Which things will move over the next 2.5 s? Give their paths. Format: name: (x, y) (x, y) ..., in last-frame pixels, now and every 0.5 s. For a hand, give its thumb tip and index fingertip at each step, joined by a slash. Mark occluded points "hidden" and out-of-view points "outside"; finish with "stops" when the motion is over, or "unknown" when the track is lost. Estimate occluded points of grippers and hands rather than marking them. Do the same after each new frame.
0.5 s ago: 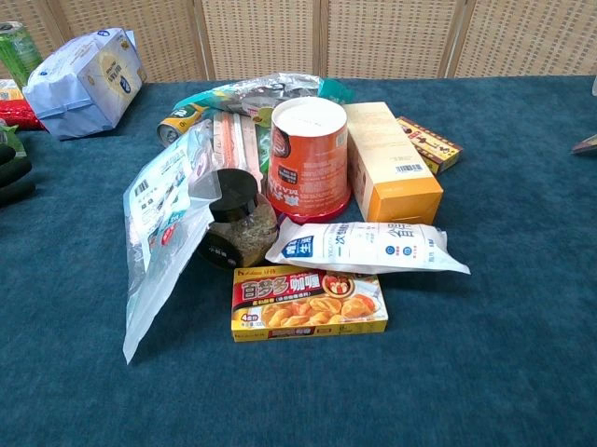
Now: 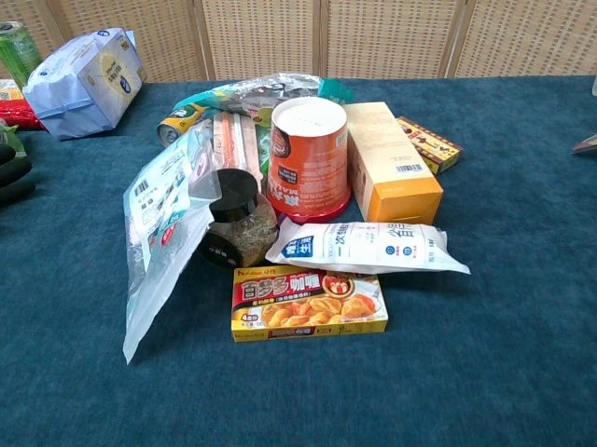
clear printed plastic bag: (168, 223) (168, 223) (168, 223) (163, 230) (139, 206) (70, 61)
spice jar with black lid: (236, 221) (236, 221) (236, 221) (231, 221) (215, 221) (218, 221)
robot hand: outside (0, 144)/(96, 73) (131, 214)/(236, 151) (147, 219)/(223, 169) (129, 207)/(127, 181) outside

